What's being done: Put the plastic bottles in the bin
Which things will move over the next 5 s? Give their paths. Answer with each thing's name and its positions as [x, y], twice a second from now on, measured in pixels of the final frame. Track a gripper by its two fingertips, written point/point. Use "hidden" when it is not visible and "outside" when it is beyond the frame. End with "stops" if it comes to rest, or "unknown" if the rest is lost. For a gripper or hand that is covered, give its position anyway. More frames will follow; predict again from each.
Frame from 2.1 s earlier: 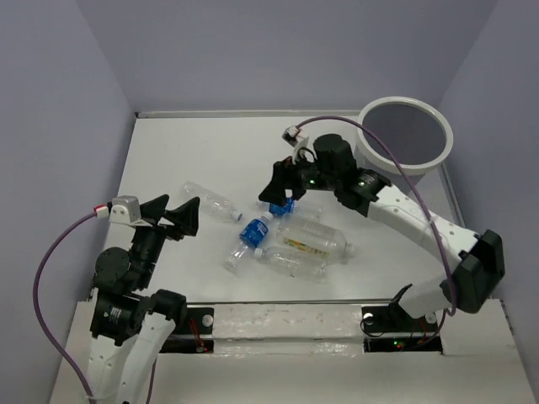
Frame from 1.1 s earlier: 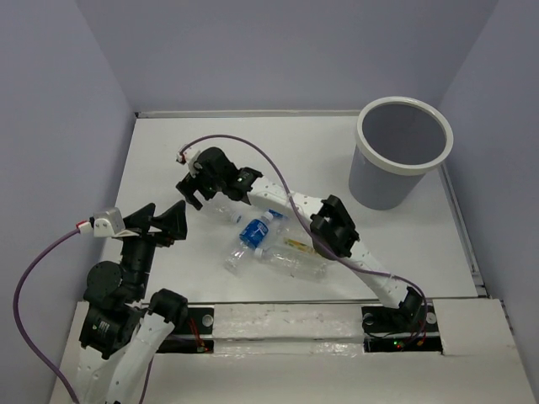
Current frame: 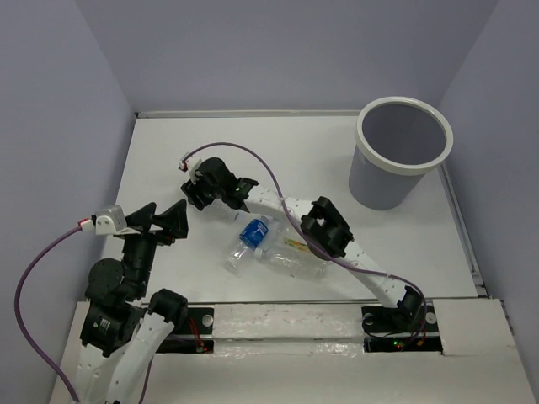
clear unlabeled bottle: [211, 200] [261, 135] [378, 90] [407, 124] [400, 141] hidden hidden hidden [398, 166] stops
blue-label bottle: [248, 241] [248, 241] [248, 241] [248, 241] [248, 241] [245, 237] [245, 221] [257, 209] [273, 199] [328, 143] [399, 117]
robot's left gripper: [155, 201]/[183, 198] [161, 199]/[189, 197] [202, 197]/[228, 198] [226, 216]/[250, 216] [236, 231]/[261, 233] [237, 236]/[255, 238] [232, 222]/[251, 224] [253, 210]/[269, 214] [257, 207]/[278, 215] [257, 200]/[277, 207] [254, 204]/[277, 199]
robot's right gripper: [188, 201]/[197, 190] [204, 130]/[219, 120] [387, 58]/[408, 59] [400, 94]/[425, 101] [390, 107]/[416, 114] [372, 137]/[393, 139] [325, 162]/[340, 158] [268, 197]/[282, 191] [263, 185]/[272, 183] [356, 95]/[370, 98] [430, 80]/[452, 87]

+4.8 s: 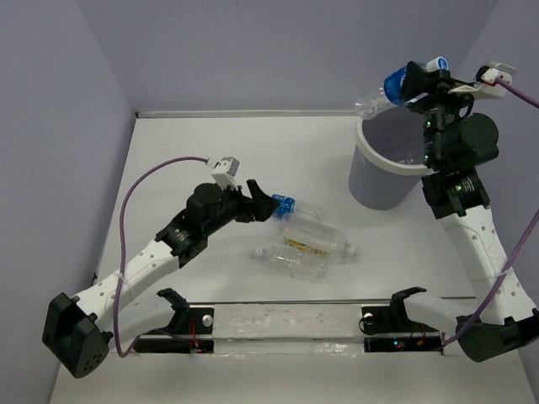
blue-label bottle: [398, 88] [400, 148] [400, 162] [400, 162] [400, 162] [400, 162] [400, 162] [400, 162] hidden hidden [400, 162]
blue-label bottle: [291, 207] [291, 207] [291, 207] [293, 204] [292, 198] [293, 181] [290, 171] [286, 175] [316, 142] [373, 110] [404, 127]
robot's left gripper: [256, 200]/[278, 201] [253, 210]/[277, 203] [264, 209]/[285, 198] [270, 203]/[290, 191] [269, 196]/[285, 185] [269, 176]/[284, 165] [261, 162]/[276, 153] [262, 162]/[277, 156] [244, 163]/[264, 155] [236, 216]/[255, 210] [240, 242]/[258, 234]
robot's right gripper: [414, 61]/[435, 67] [413, 96]/[448, 107] [393, 117]/[426, 124] [359, 148]/[388, 148] [319, 170]/[341, 159] [303, 190]/[322, 178] [294, 179]/[313, 163] [274, 192]/[288, 174] [276, 171]/[290, 160] [393, 91]/[417, 94] [397, 111]/[428, 120]

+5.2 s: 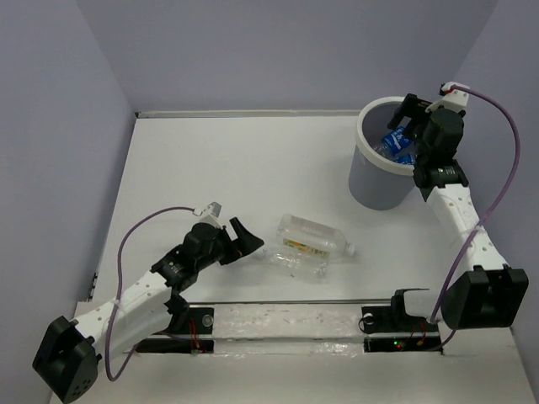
clear white-capped bottle: [292, 262] [292, 262] [292, 262] [289, 261] [287, 260] [284, 258] [280, 249] [296, 188] [430, 100] [410, 149] [410, 149]
robot's left gripper: [243, 249]/[262, 241] [248, 256]/[265, 247] [246, 253]/[262, 244] [226, 222]/[243, 213] [199, 206]/[220, 198] [178, 199]/[202, 192] [178, 200]/[203, 193] [177, 199]/[203, 193] [189, 198]/[215, 195] [189, 195]/[215, 193] [188, 193]/[214, 190]
robot's right gripper: [399, 108]/[430, 117] [290, 189]/[310, 176] [275, 261]/[288, 243] [271, 270]/[283, 251] [270, 264]/[284, 244] [275, 253]/[290, 234] [267, 254]/[277, 240] [267, 179]/[285, 167] [425, 84]/[447, 92] [411, 101]/[439, 111] [329, 140]/[351, 135]

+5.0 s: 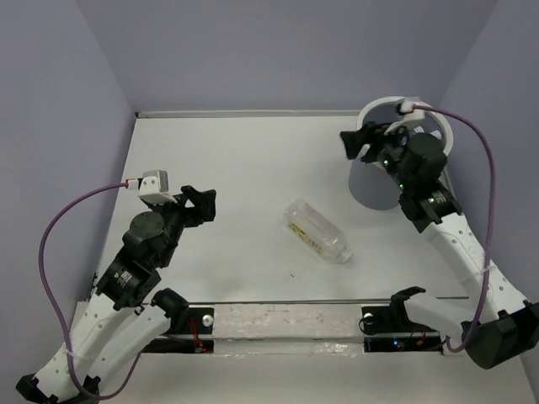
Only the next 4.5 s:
large yellow-label bottle: [318, 231] [318, 231] [319, 232] [319, 227] [326, 153] [416, 78] [408, 101] [399, 121] stops
robot's left gripper: [188, 193]/[214, 190] [188, 191]/[214, 187] [189, 191]/[214, 187] [189, 190]/[215, 187] [190, 189]/[215, 186] [190, 190]/[215, 188] [190, 191]/[215, 188] [190, 190]/[215, 187] [187, 189]/[213, 186] [170, 175]/[196, 180]
robot's right gripper: [345, 130]/[367, 127] [295, 217]/[319, 203] [302, 228]/[324, 214] [303, 230]/[322, 217] [313, 142]/[342, 132] [401, 69]/[434, 77] [402, 94]/[425, 111] [410, 98]/[434, 120] [402, 101]/[430, 114] [386, 192]/[408, 165]

